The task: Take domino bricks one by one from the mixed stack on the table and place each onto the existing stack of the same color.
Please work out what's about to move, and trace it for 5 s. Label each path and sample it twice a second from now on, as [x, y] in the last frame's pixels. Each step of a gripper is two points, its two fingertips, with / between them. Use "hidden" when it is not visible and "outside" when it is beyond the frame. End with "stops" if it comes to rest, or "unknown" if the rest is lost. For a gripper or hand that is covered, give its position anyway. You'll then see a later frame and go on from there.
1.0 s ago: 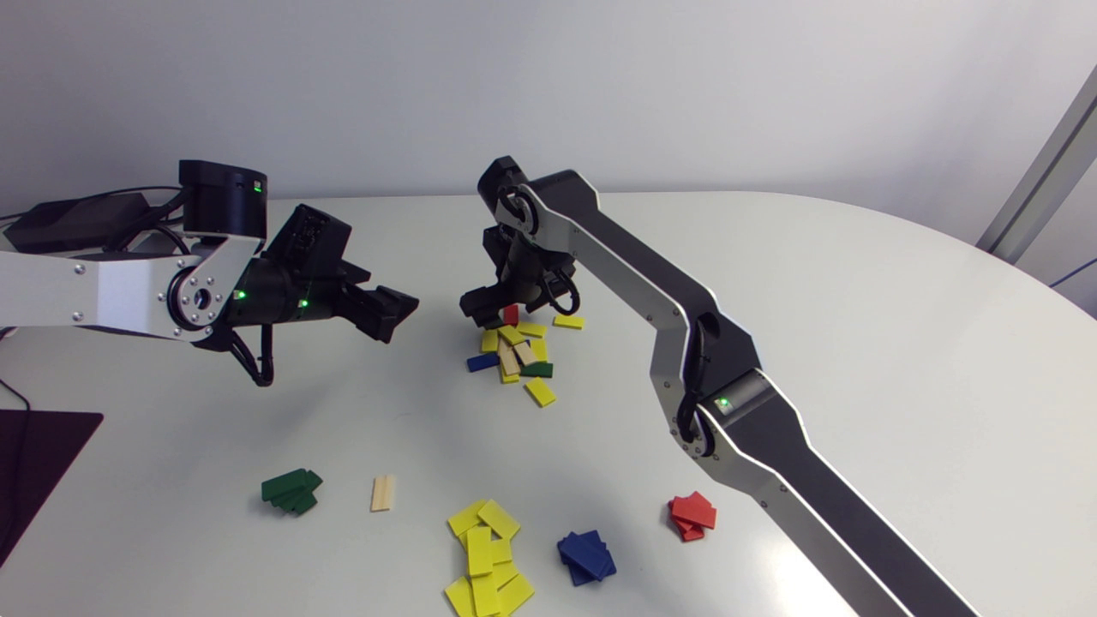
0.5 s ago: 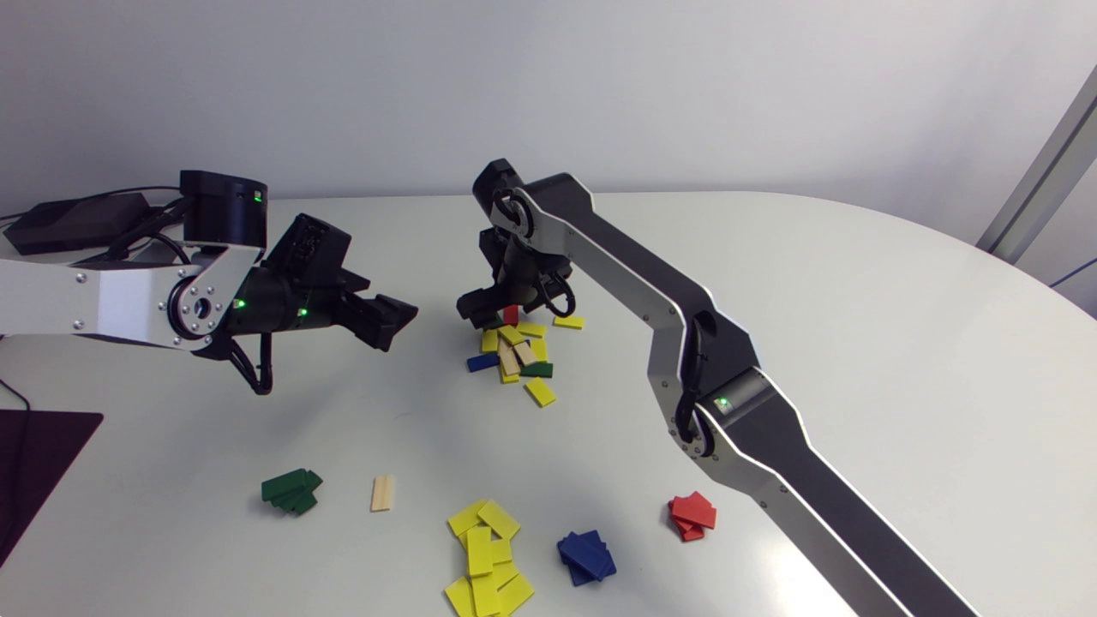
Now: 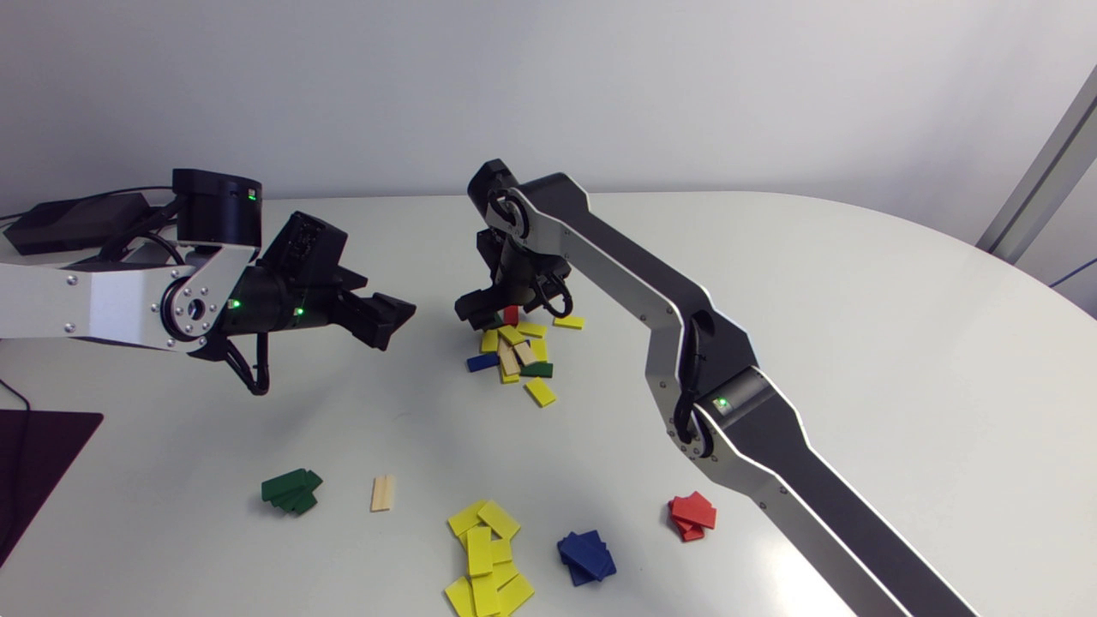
red domino brick: [511, 315] [511, 315] [511, 314] [510, 313] [509, 313] [511, 315] [511, 315] [511, 316] [511, 316] [511, 317] [537, 325]
right gripper: [488, 320]/[528, 307] [488, 320]/[528, 307] [492, 320]/[525, 309] [493, 319]/[523, 310] [491, 315]/[525, 305] [496, 313]/[535, 301] [498, 318]/[536, 305] [500, 320]/[533, 308] [501, 320]/[527, 310] [502, 319]/[521, 312] [527, 326]/[546, 319]

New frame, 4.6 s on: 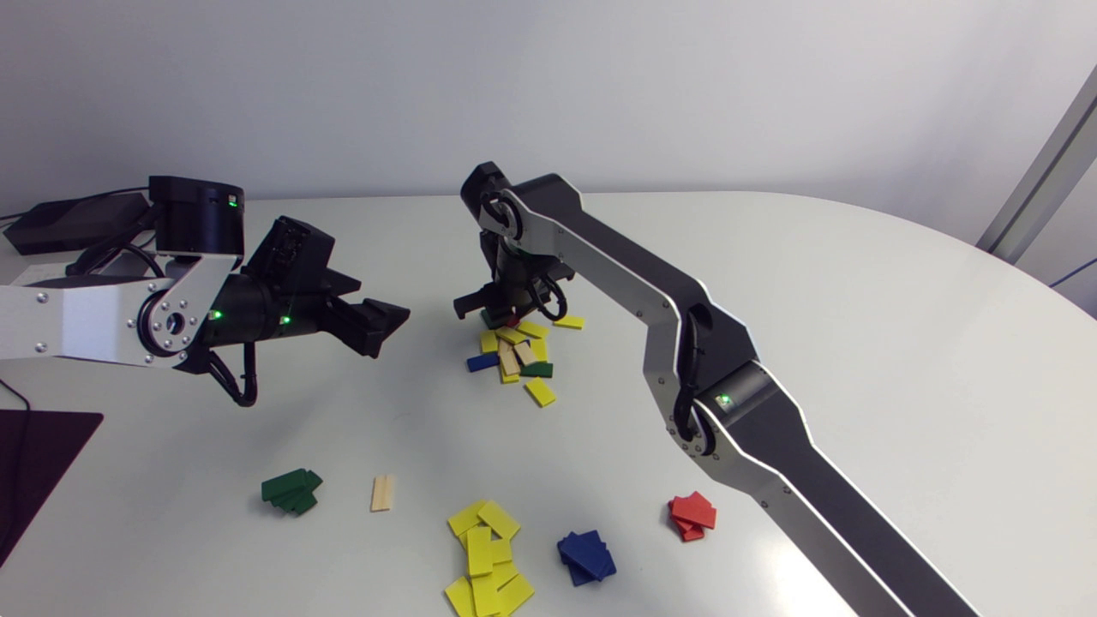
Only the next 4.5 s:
red domino brick: [511, 317] [543, 326] [576, 336] [633, 392] [670, 452] [677, 471] [685, 490] [686, 502] stops
left gripper: [410, 310]/[362, 283] [411, 314]/[362, 284] [413, 317]/[362, 286] [413, 333]/[362, 300] [415, 341]/[363, 307] [419, 346]/[368, 312] [423, 351]/[373, 317] stops
right gripper: [502, 319]/[519, 312] [533, 328]/[553, 321] [564, 338]/[586, 329] [631, 401]/[648, 387] [672, 466]/[687, 449] [680, 485]/[696, 468] [689, 505]/[704, 486] [691, 518]/[711, 490] stops

